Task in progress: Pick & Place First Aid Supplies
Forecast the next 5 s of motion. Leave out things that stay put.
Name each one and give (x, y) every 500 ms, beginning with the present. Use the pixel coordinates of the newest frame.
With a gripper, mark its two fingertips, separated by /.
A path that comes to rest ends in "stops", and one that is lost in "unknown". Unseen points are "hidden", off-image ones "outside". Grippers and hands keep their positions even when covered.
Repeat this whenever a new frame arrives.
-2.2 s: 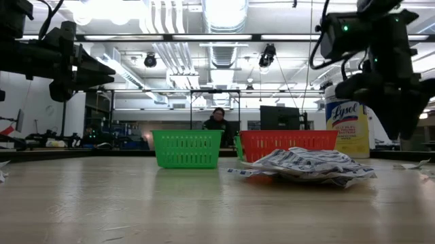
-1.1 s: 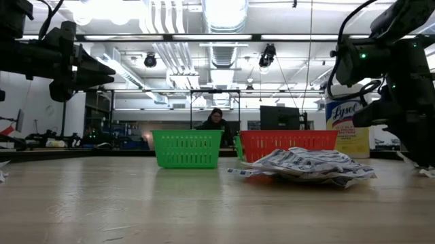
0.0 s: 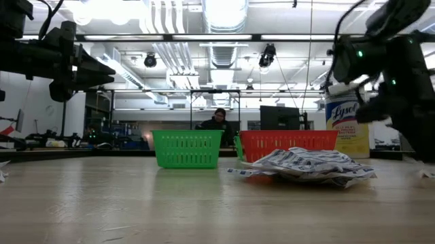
white bandage packet: (416, 161) (368, 127) (300, 95) (264, 91) (253, 111) hidden hidden hidden hidden hidden hidden
robot's right gripper: (430, 161)/(430, 161) (381, 126)/(381, 126) (304, 98)/(304, 98) (263, 86)/(263, 86) (255, 110)/(255, 110) (265, 133)/(265, 133) (267, 138)/(267, 138) (267, 138)/(268, 138) (267, 128)/(272, 128) (291, 95)/(294, 96) (353, 88)/(354, 89)

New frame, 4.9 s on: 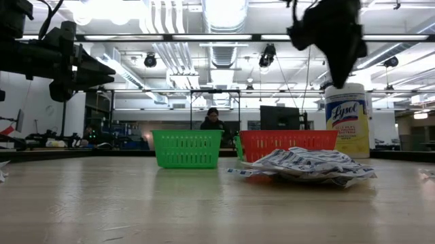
robot's right gripper: (338, 86)/(340, 88) outside outside outside outside outside outside outside outside outside outside

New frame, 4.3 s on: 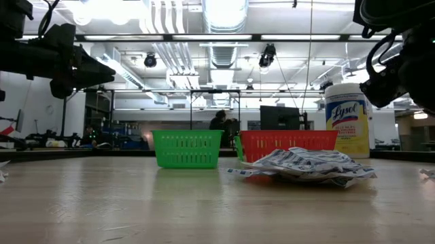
white bandage packet: (430, 174) hidden hidden hidden hidden hidden (367, 104) (327, 101) (286, 99) (267, 108) hidden
robot's right gripper: outside outside outside outside outside outside (346, 92)/(346, 92) (287, 71)/(287, 71) (277, 88)/(277, 88) (267, 113)/(267, 113) (263, 132)/(263, 132)

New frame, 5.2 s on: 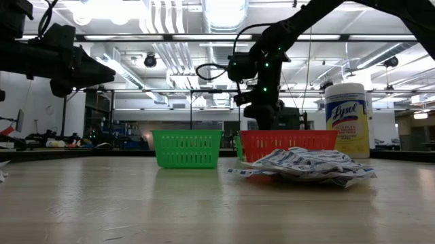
robot's right gripper: (263, 138)/(263, 138) (263, 137)/(263, 137) (263, 137)/(263, 137) (262, 138)/(263, 138) (258, 119)/(260, 118) (278, 78)/(280, 79) (326, 49)/(327, 49) (432, 24)/(431, 26) outside outside outside

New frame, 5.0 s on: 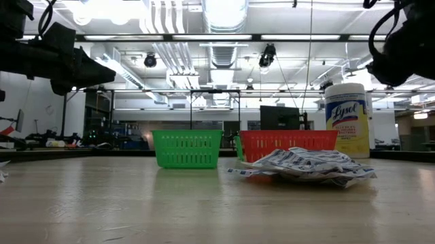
white bandage packet: hidden hidden hidden hidden hidden hidden hidden hidden hidden (419, 158) (372, 95)
robot's right gripper: outside outside outside outside outside outside outside outside outside outside (381, 98)/(381, 98)

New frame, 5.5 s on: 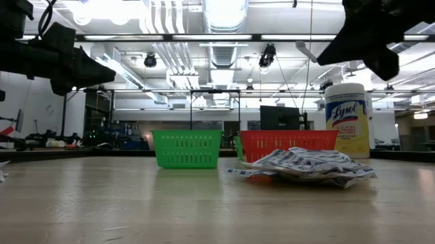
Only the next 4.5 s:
white bandage packet: (307, 53) (294, 63) (281, 73) (266, 92) (257, 104) hidden hidden hidden hidden hidden
robot's right gripper: (318, 63)/(318, 63) (311, 62)/(311, 62) (286, 79)/(286, 79) (270, 86)/(270, 86) (269, 118)/(269, 118) (266, 135)/(266, 135) (271, 143)/(271, 143) (275, 143)/(277, 143) (279, 104)/(281, 105) (318, 64)/(318, 68)

